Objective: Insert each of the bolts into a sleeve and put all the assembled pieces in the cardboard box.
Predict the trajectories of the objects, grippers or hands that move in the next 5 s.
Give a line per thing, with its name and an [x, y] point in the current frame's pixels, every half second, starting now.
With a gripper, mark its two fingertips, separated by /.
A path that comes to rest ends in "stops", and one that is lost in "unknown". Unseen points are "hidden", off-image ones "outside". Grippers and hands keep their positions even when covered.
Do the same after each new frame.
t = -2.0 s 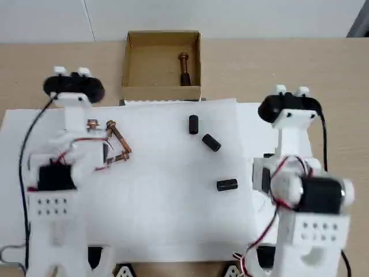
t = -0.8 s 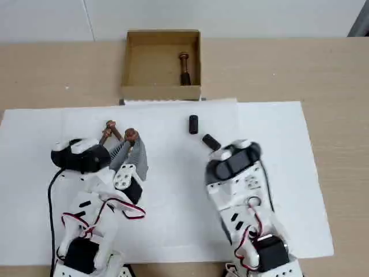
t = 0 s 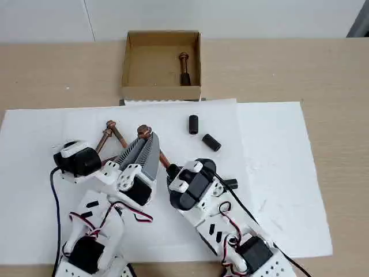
copper bolt: [156, 148] [160, 152] [170, 160] [176, 168] [178, 174] [179, 177] [179, 180] [209, 165] [225, 158] [209, 89] [191, 53]
black sleeve: [175, 172] [175, 173] [179, 172] [181, 172] hidden hidden hidden hidden hidden [207, 83] [191, 47]
left gripper: [141, 138]/[153, 133] [146, 143]/[158, 137] [157, 150]/[169, 146] [163, 157]/[175, 154] [165, 163]/[179, 164] [165, 159]/[183, 165] [163, 151]/[186, 158] [120, 136]/[126, 136] [118, 149]/[125, 150] stops
right gripper: [169, 177]/[180, 169] [169, 178]/[180, 170] [173, 177]/[184, 169] [174, 177]/[185, 169] [173, 178]/[183, 170] [173, 177]/[184, 170] [172, 178]/[183, 170] [201, 164]/[212, 158] [216, 151]/[229, 148] [201, 87]/[214, 84] [185, 54]/[198, 51]

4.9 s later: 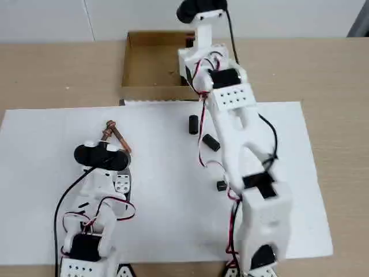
copper bolt: [193, 53] [184, 57] [171, 64] [157, 63] [147, 61] [144, 60] stops
black sleeve: [191, 47] hidden [162, 78] [150, 76] [142, 74] [138, 74] stops
right gripper: [186, 52]/[199, 49] [180, 61]/[192, 58] [176, 62]/[195, 58] [183, 71]/[204, 67] [187, 81]/[207, 74] [193, 110]/[211, 100] [198, 135]/[214, 122] [202, 146]/[216, 131] [207, 146]/[219, 133] [212, 144]/[222, 133] [222, 151]/[230, 143]

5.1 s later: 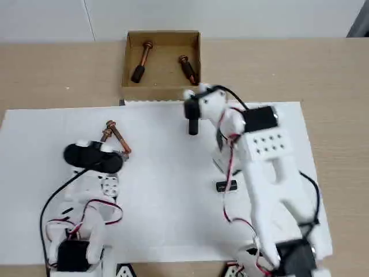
copper bolt: [100, 147] [100, 147] [100, 147] [100, 147] [100, 147] [100, 147] [100, 144] [100, 138] [112, 133] [126, 127] [124, 137]
left gripper: [112, 151]/[119, 153] [98, 145]/[106, 147] [91, 139]/[104, 143] [95, 135]/[110, 141] [97, 136]/[109, 141] [98, 137]/[108, 141] [100, 134]/[108, 138] [100, 129]/[108, 133] [112, 124]/[120, 127] [126, 119]/[134, 122] [124, 125]/[134, 127]
right gripper: [227, 161]/[236, 152] [244, 175]/[253, 166] [253, 182]/[263, 174] [255, 183]/[264, 175] [255, 183]/[264, 175] [255, 183]/[264, 175] [256, 184]/[265, 176] [257, 185]/[267, 178] [256, 184]/[267, 178] [254, 181]/[266, 178] [230, 173]/[242, 169]

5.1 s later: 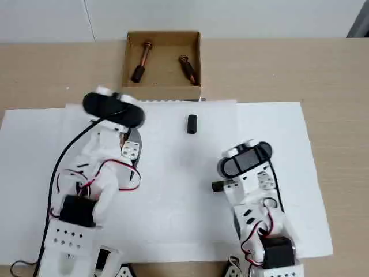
copper bolt: [123, 140] [135, 141] [155, 145] [164, 146] [165, 147] [172, 155] [177, 165] [180, 173] [180, 176] hidden [218, 155]
black sleeve: hidden hidden [186, 168] [185, 169] [183, 170] [186, 167] hidden hidden hidden hidden [217, 154]
left gripper: [123, 126]/[134, 128] [129, 133]/[139, 132] [147, 138]/[158, 135] [154, 141]/[166, 138] [155, 143]/[167, 139] [161, 148]/[174, 145] [165, 156]/[178, 154] [167, 161]/[181, 162] [163, 154]/[182, 160] [145, 146]/[159, 150] [116, 146]/[122, 147]
right gripper: [224, 171]/[236, 167] [190, 168]/[202, 162] [183, 171]/[195, 164] [179, 173]/[191, 165] [178, 174]/[189, 166] [179, 172]/[191, 164] [176, 175]/[187, 167] [173, 178]/[184, 170] [173, 179]/[184, 171] [186, 173]/[197, 166] [207, 157]/[219, 153]

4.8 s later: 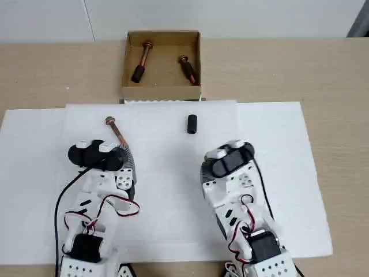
copper bolt: hidden [214, 140] [195, 75] [183, 55] [180, 58] hidden hidden hidden hidden [183, 58] hidden
black sleeve: hidden [213, 138] [196, 77] hidden hidden hidden hidden hidden hidden hidden hidden
left gripper: [121, 145]/[127, 145] [111, 147]/[117, 148] stops
right gripper: [205, 163]/[217, 158] [204, 137]/[218, 134] [187, 75]/[200, 72] [178, 59]/[190, 56] [175, 65]/[188, 62] [175, 74]/[190, 71] [178, 85]/[195, 82] [180, 98]/[198, 95] [182, 114]/[199, 113] [181, 118]/[197, 117] [175, 102]/[188, 102]

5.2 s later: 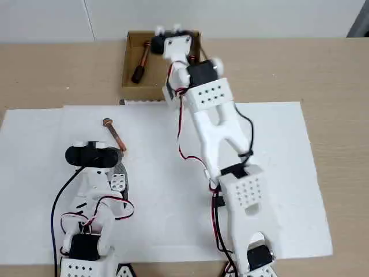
copper bolt: [115, 134] [115, 134] [115, 134] [115, 134] [115, 134] [115, 134] [115, 134] [114, 135] [119, 127] [136, 116] [150, 121]
black sleeve: hidden hidden hidden [269, 163] [280, 169] [283, 169] [285, 170] [285, 170] [286, 169] [285, 169] [280, 174]
left gripper: [112, 148]/[119, 149] [103, 144]/[113, 144] [94, 141]/[107, 139] [93, 132]/[109, 127] [101, 121]/[120, 111] [103, 126]/[120, 117] [105, 130]/[120, 122] [106, 130]/[115, 126] [112, 121]/[120, 118] [130, 109]/[139, 107] [147, 112]/[156, 112]
right gripper: [173, 95]/[184, 96] [206, 120]/[218, 121] [238, 145]/[251, 146] [263, 162]/[276, 165] [274, 167]/[286, 172] [276, 168]/[289, 172] [278, 168]/[291, 173] [278, 168]/[291, 173] [279, 168]/[292, 172] [278, 169]/[291, 174] [273, 175]/[286, 178]

